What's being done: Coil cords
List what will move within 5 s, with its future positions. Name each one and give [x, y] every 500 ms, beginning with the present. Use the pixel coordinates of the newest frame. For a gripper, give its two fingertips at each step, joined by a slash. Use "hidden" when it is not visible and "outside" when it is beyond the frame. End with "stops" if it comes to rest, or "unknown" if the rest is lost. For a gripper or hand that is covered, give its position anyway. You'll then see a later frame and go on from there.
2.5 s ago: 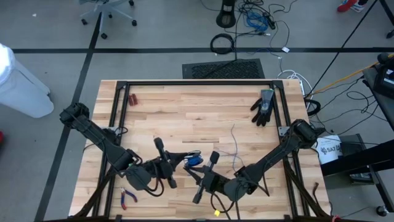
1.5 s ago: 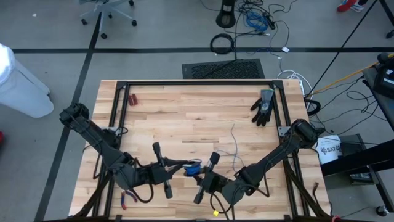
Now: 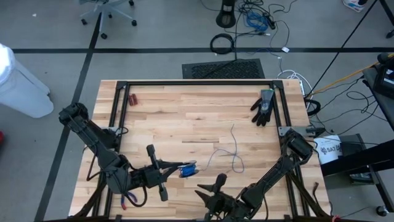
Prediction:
blue wire spool: [188, 169] [188, 172] [187, 173] [187, 173] [186, 174] [185, 180] [183, 186] [182, 183] [187, 178] [193, 170] [195, 167]
thin blue wire: [228, 155] [228, 155] [228, 155] [228, 155] [228, 156] [227, 158] [226, 160] [227, 163] [227, 166] [227, 171] [225, 170]
robot's left gripper: [183, 164]/[183, 164] [183, 165]/[183, 165] [182, 167]/[182, 168] [182, 167]/[182, 168] [182, 167]/[182, 168] [180, 171]/[180, 172] [179, 179]/[179, 180] [178, 176]/[178, 176] [182, 172]/[182, 172] [188, 163]/[188, 163] [191, 158]/[192, 158]
robot's right gripper: [196, 190]/[197, 185] [190, 175]/[192, 171] [188, 174]/[190, 168] [190, 172]/[193, 167] [194, 169]/[194, 169] [202, 170]/[202, 170] [215, 170]/[215, 170] [221, 176]/[221, 176] [216, 187]/[216, 187] [212, 189]/[212, 189] [194, 187]/[194, 187]

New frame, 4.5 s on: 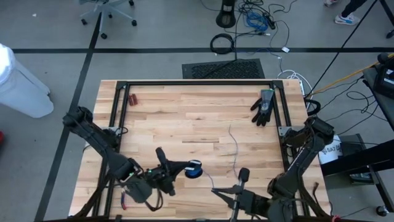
blue wire spool: [193, 170] [195, 167] [198, 165] [198, 166] [197, 171] [195, 174] [192, 171] [185, 172] stops
robot's left gripper: [188, 163]/[188, 163] [191, 158]/[192, 158] [192, 158]/[192, 158] [193, 161]/[193, 161] [191, 168]/[191, 168] [189, 168]/[189, 169] [187, 166]/[187, 167] [181, 168]/[181, 168] stops
robot's right gripper: [212, 189]/[212, 189] [194, 187]/[194, 187] [185, 177]/[185, 177] [184, 173]/[184, 173] [186, 169]/[186, 169] [188, 167]/[188, 167] [193, 182]/[195, 178] [212, 198]/[213, 193] [207, 184]/[208, 180] [197, 187]/[198, 182] [194, 186]/[194, 181]

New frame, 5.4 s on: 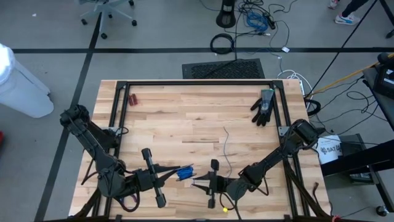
blue wire spool: [185, 172] [183, 175] [181, 181] [180, 185] [187, 181] [191, 174] [193, 165] [195, 165] [197, 168] stops
thin blue wire: [222, 166] [221, 164] [219, 165] [215, 168] [215, 170] [215, 171] [213, 171] [211, 171] [207, 172] [208, 169] [210, 166]
robot's left gripper: [181, 168]/[181, 168] [180, 169]/[180, 170] [176, 175]/[176, 176] [177, 178]/[177, 178] [181, 174]/[181, 174] [184, 166]/[184, 167] [187, 158]/[187, 158] [187, 157]/[187, 157] [190, 161]/[190, 161] [192, 162]/[192, 162] [193, 163]/[193, 163]
robot's right gripper: [192, 184]/[193, 180] [195, 174]/[195, 174] [210, 174]/[210, 174] [220, 183]/[220, 183] [220, 189]/[220, 189] [215, 189]/[215, 189] [211, 189]/[211, 189] [200, 186]/[200, 186] [191, 184]/[191, 184] [190, 179]/[190, 179] [189, 173]/[189, 173]

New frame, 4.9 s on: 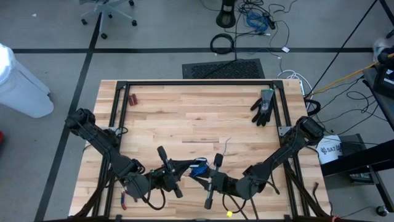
blue wire spool: [199, 167] [200, 173] [197, 179] [193, 177] [190, 175] [188, 171] [189, 171] [189, 171] [186, 172] [179, 176] [179, 184]
robot's left gripper: [193, 162]/[193, 162] [196, 167]/[196, 167] [192, 173]/[192, 173] [185, 171]/[185, 172] [184, 169]/[184, 170] [184, 167]/[184, 168] [184, 167]/[184, 168] [184, 167]/[184, 168] [183, 167]/[183, 168] [174, 173]/[174, 173] [174, 179]/[175, 180]
robot's right gripper: [189, 174]/[189, 174] [187, 173]/[187, 173] [188, 171]/[188, 171] [189, 171]/[189, 171] [191, 175]/[191, 174] [197, 181]/[198, 176] [189, 169]/[192, 163] [188, 166]/[190, 162] [192, 166]/[192, 166] [207, 166]/[207, 166] [218, 168]/[218, 168]

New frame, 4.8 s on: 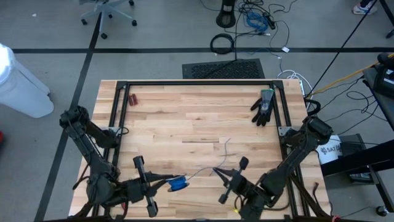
blue wire spool: [177, 183] [181, 187] [184, 187] [187, 180] [194, 171] [197, 166] [199, 161] [199, 160] [197, 163] [193, 172] [191, 172]
thin blue wire: [212, 166] [211, 169] [211, 174] [212, 179] [209, 183] [202, 185] [194, 185] [190, 187] [188, 189] stops
robot's left gripper: [173, 177]/[173, 177] [177, 183]/[177, 183] [181, 179]/[181, 179] [182, 174]/[182, 174] [188, 165]/[188, 165] [193, 159]/[193, 159] [194, 156]/[194, 157] [193, 154]/[193, 155] [191, 159]/[191, 160] [189, 168]/[189, 169] [186, 168]/[186, 168]
robot's right gripper: [213, 168]/[213, 168] [220, 172]/[220, 172] [217, 177]/[217, 177] [217, 180]/[217, 180] [215, 187]/[215, 187] [204, 182]/[204, 182] [192, 181]/[192, 181] [188, 178]/[188, 178] [187, 175]/[187, 175] [186, 172]/[186, 172] [188, 171]/[188, 171]

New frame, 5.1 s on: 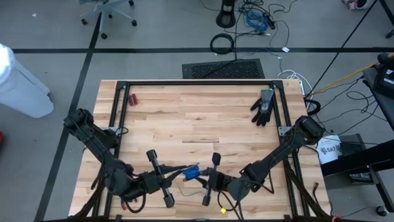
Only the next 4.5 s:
blue wire spool: [191, 172] [190, 170] [188, 168] [187, 168] [184, 169] [182, 168] stops
thin blue wire: [187, 188] [190, 186] [188, 184] [187, 184] [185, 183] [184, 181] stops
robot's left gripper: [186, 168]/[186, 168] [185, 166]/[185, 166] [183, 165]/[183, 165] [181, 164]/[181, 164] [179, 165]/[180, 165] [177, 164]/[177, 164] stops
robot's right gripper: [188, 173]/[188, 172] [194, 184]/[194, 180] [194, 186]/[194, 182] [189, 183]/[189, 180] [184, 179]/[186, 172] [182, 175]/[184, 171] [185, 174]/[186, 171] [186, 174]/[187, 171] [186, 174]/[187, 171] [182, 176]/[184, 172]

